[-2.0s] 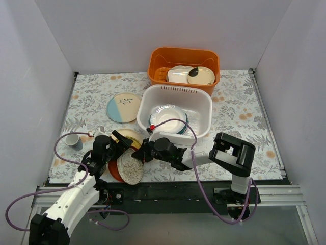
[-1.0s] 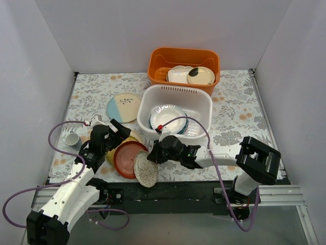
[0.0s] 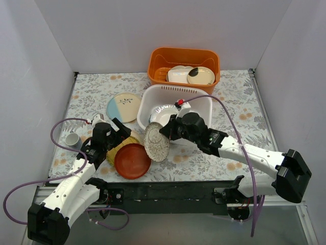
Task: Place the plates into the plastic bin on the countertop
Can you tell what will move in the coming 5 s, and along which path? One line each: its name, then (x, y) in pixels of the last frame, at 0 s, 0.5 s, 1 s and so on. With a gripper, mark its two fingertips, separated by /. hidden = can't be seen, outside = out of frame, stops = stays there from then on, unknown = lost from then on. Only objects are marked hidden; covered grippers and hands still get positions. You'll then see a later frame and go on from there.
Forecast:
speckled plate: (156, 142) (168, 112) (175, 112) (176, 114) (170, 115) stops
red plate: (132, 161) (132, 161) (132, 161) (132, 161) (132, 161) (132, 161) (133, 161) (136, 163) (140, 168) stops
robot's left gripper: (117, 139)/(130, 129) (118, 140)/(131, 131) (118, 143)/(131, 134) (119, 145)/(131, 137) (119, 146)/(131, 137) (119, 146)/(131, 138) (120, 147)/(132, 139) (121, 149)/(133, 140) (122, 149)/(134, 140) stops
robot's right gripper: (161, 130)/(161, 130) (175, 100)/(175, 100) (181, 103)/(181, 103) (184, 106)/(184, 106) (180, 106)/(187, 107) (183, 99)/(194, 100) (164, 132)/(174, 129) (158, 158)/(167, 155) (152, 166)/(162, 163) (149, 165)/(158, 162) (152, 168)/(156, 166)

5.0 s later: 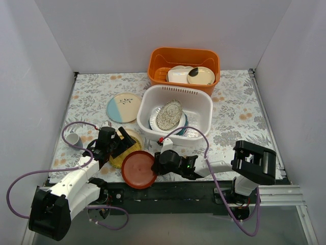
red plate: (140, 170) (140, 173) (141, 171) (145, 153) (163, 117) (174, 108) (171, 118) stops
yellow woven plate: (125, 152) (125, 152) (125, 152) (125, 152) (125, 152) (125, 152) (124, 152) (123, 152) (124, 152) (127, 154) (132, 154)
robot's left gripper: (123, 149)/(135, 141) (123, 149)/(135, 140) (123, 148)/(135, 140) (123, 147)/(135, 138) (123, 147)/(135, 138) (123, 145)/(135, 137) (119, 141)/(132, 132) (112, 136)/(125, 126) (111, 137)/(125, 127) (116, 140)/(128, 131) (119, 142)/(130, 134)
robot's right gripper: (152, 168)/(156, 167) (156, 168)/(156, 168) (157, 164)/(157, 164) (160, 148)/(160, 148) (181, 116)/(181, 116) (190, 108)/(190, 108) (184, 108)/(195, 108) (168, 131)/(179, 128) (158, 156)/(169, 151) (153, 167)/(163, 162) (149, 171)/(159, 167)

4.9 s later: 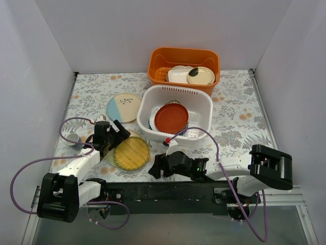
yellow woven plate: (131, 154) (137, 153) (140, 153) (140, 153) (144, 154) (148, 155) (154, 155) (153, 158) (153, 149) (164, 118) (168, 110)
green and cream plate: (125, 149) (129, 150) (130, 151) stops
robot's left gripper: (118, 142)/(130, 133) (123, 145)/(134, 137) (125, 147)/(136, 139) (125, 148)/(137, 140) (124, 148)/(135, 140) (122, 138)/(134, 130) (120, 137)/(134, 128) (118, 135)/(132, 126) (117, 136)/(132, 127) stops
robot's right gripper: (149, 171)/(159, 167) (148, 167)/(158, 166) (150, 160)/(156, 161) (151, 160)/(151, 160) (154, 161)/(154, 161) (159, 163)/(159, 163) (166, 162)/(166, 162) (168, 167)/(168, 167) (167, 157)/(167, 157) (177, 123)/(177, 123) (184, 105)/(184, 105)

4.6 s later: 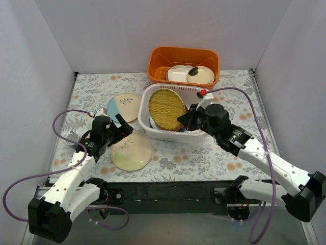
yellow woven plate: (167, 109) (168, 111) (169, 113) (170, 116) (170, 117) stops
robot's left gripper: (118, 137)/(132, 128) (118, 138)/(133, 129) (118, 138)/(133, 130) (120, 141)/(135, 132) (122, 130)/(137, 122) (118, 129)/(134, 121) (116, 137)/(131, 129) (117, 142)/(132, 134) (114, 135)/(128, 127) (111, 135)/(125, 127) (119, 133)/(126, 129)
robot's right gripper: (179, 118)/(179, 118) (182, 107)/(182, 107) (180, 119)/(181, 119) (177, 122)/(189, 122) (178, 122)/(188, 119) (178, 124)/(187, 119) (177, 126)/(185, 120) (163, 142)/(171, 134) (162, 152)/(171, 148) (160, 163)/(169, 160) (162, 164)/(171, 162)

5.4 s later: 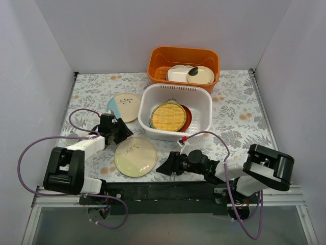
green and cream plate: (135, 157) (136, 158) (137, 160) (138, 164) (138, 167) (138, 167) (138, 167) (138, 167) (144, 165) (154, 165) (162, 164)
robot's left gripper: (126, 138)/(132, 133) (119, 144)/(122, 142) (133, 141)/(134, 140) (139, 141)/(140, 141) (126, 139)/(129, 136) (114, 157)/(121, 154) (107, 168)/(117, 164) (110, 168)/(119, 164) (122, 157)/(131, 152) (142, 152)/(150, 147) (143, 155)/(151, 150)
robot's right gripper: (156, 169)/(165, 168) (157, 167)/(165, 169) (155, 166)/(161, 167) (155, 166)/(159, 169) (156, 166)/(160, 169) (159, 165)/(163, 168) (159, 167)/(163, 169) (160, 167)/(163, 170) (160, 167)/(163, 169) (160, 167)/(164, 169) (166, 169)/(166, 169)

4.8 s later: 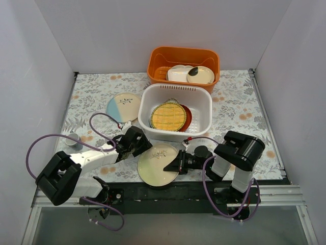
green and cream plate: (159, 164) (165, 163) (164, 164) (158, 161) (163, 125) (168, 110) (172, 109) (175, 110) (177, 112) stops
robot's left gripper: (144, 151)/(152, 147) (137, 160)/(148, 154) (128, 150)/(143, 142) (124, 143)/(140, 135) (124, 143)/(140, 134) (125, 143)/(141, 134) (125, 139)/(142, 131) (117, 118)/(132, 107) (114, 114)/(126, 104) (109, 113)/(120, 103) (110, 117)/(120, 108)
robot's right gripper: (164, 168)/(165, 169) (169, 166)/(170, 167) (171, 168)/(172, 168) (163, 168)/(164, 168) (166, 133)/(167, 133) (177, 104)/(178, 105) (177, 113)/(178, 113) (180, 114)/(184, 116) (186, 113)/(198, 114) (193, 111)/(208, 111) (196, 106)/(210, 106)

